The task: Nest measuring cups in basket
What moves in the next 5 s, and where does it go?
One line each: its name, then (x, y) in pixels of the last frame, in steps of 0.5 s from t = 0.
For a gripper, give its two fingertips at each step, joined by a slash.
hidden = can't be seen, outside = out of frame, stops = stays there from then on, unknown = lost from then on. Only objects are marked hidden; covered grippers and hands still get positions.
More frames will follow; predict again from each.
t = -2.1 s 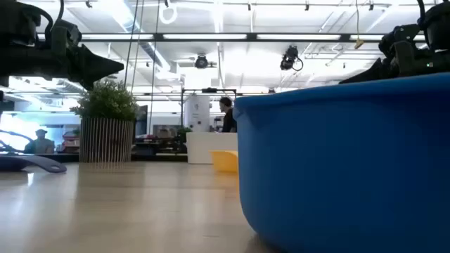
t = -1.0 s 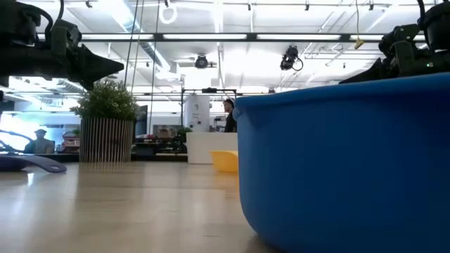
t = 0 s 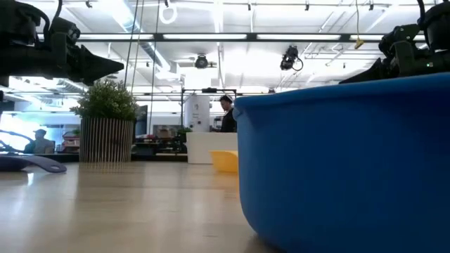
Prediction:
robot's left gripper: (125, 69)/(125, 68) (125, 63)/(125, 63) (133, 45)/(133, 44) (158, 20)/(158, 19) (186, 3)/(186, 2) (186, 11)/(186, 11) (186, 21)/(187, 21) (183, 25)/(183, 24) (190, 33)/(190, 33) (201, 49)/(201, 48) (204, 36)/(204, 35)
robot's right gripper: (339, 87)/(339, 87) (339, 87)/(339, 87) (339, 87)/(339, 87) (339, 87)/(339, 87) (339, 87)/(339, 87) (339, 87)/(339, 87) (339, 53)/(339, 54) outside outside outside outside

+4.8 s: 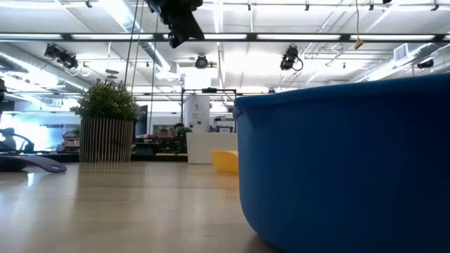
blue measuring cup: (355, 164) (355, 164) (355, 164) (355, 164) (355, 164) (355, 164) (355, 164) (355, 164) (355, 164) (342, 156) (290, 121)
robot's left gripper: (204, 39)/(204, 38) (206, 42)/(206, 41) (206, 37)/(206, 36) (204, 22)/(204, 21) (213, 23)/(213, 13) (210, 20)/outside (242, 41)/(253, 5) (290, 82)/(306, 41) (283, 135)/(296, 109) (285, 179)/(299, 160) (254, 189)/(257, 187)

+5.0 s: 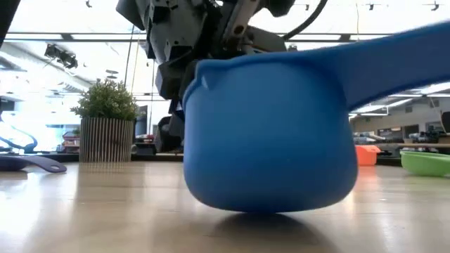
blue measuring cup: (290, 121) (233, 117) (208, 133) (183, 149) (183, 157) (193, 158) stops
robot's left gripper: (254, 189)/(257, 187) (206, 156)/(208, 155) (167, 154)/(169, 154) (162, 157)/(167, 158) (186, 129)/(192, 125) (217, 48)/(221, 45) outside outside outside outside outside
robot's right gripper: outside outside outside outside outside outside outside (326, 21)/(326, 21) (331, 66)/(331, 66) (332, 99)/(333, 99) (339, 124)/(341, 123)

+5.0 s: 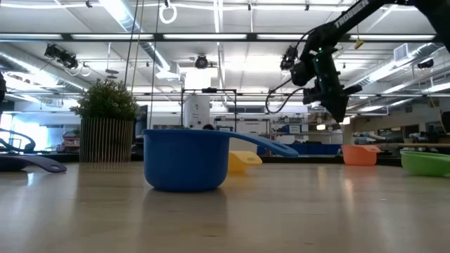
orange measuring cup: (360, 155) (360, 155) (360, 155) (355, 149) (350, 143) (332, 137) (315, 146) (305, 152) stops
robot's right gripper: (339, 124)/(341, 123) (335, 129)/(341, 128) (348, 143)/(353, 142) (346, 157)/(350, 156) (348, 155)/(349, 155) (327, 139)/(327, 139) (298, 144)/(298, 144) (303, 154)/(303, 154) (299, 140)/(299, 142) (289, 78)/(290, 81) outside

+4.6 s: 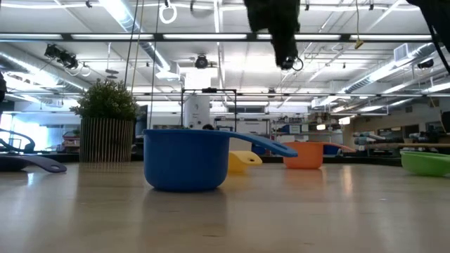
blue measuring cup: (193, 158) (193, 158) (193, 158) (193, 158) (193, 158) (193, 158) (193, 158) (193, 158) (186, 158) (222, 103) (255, 44)
robot's left gripper: outside outside outside outside outside (166, 30)/(154, 7) (179, 75)/(165, 62) (183, 128)/(169, 121) (182, 165)/(173, 165) (214, 102)/(213, 102) (261, 41)/(261, 40)
robot's right gripper: (278, 59)/(278, 62) outside outside outside stops

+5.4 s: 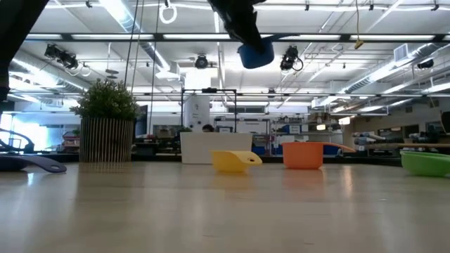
blue measuring cup: (259, 52) (282, 77) (295, 94) (299, 109) (299, 129) (296, 141) (294, 147) (292, 153) stops
orange measuring cup: (306, 155) (306, 155) (306, 155) (306, 155) (301, 155) (297, 155) (294, 155) stops
robot's left gripper: (265, 52)/(265, 51) (289, 68)/(289, 67) (308, 94)/(308, 94) (310, 112)/(311, 112) (307, 128)/(307, 128) (300, 145)/(301, 145) (295, 147)/(296, 147) (296, 112)/(296, 110) (279, 74)/(280, 70) (277, 19)/(279, 8) outside

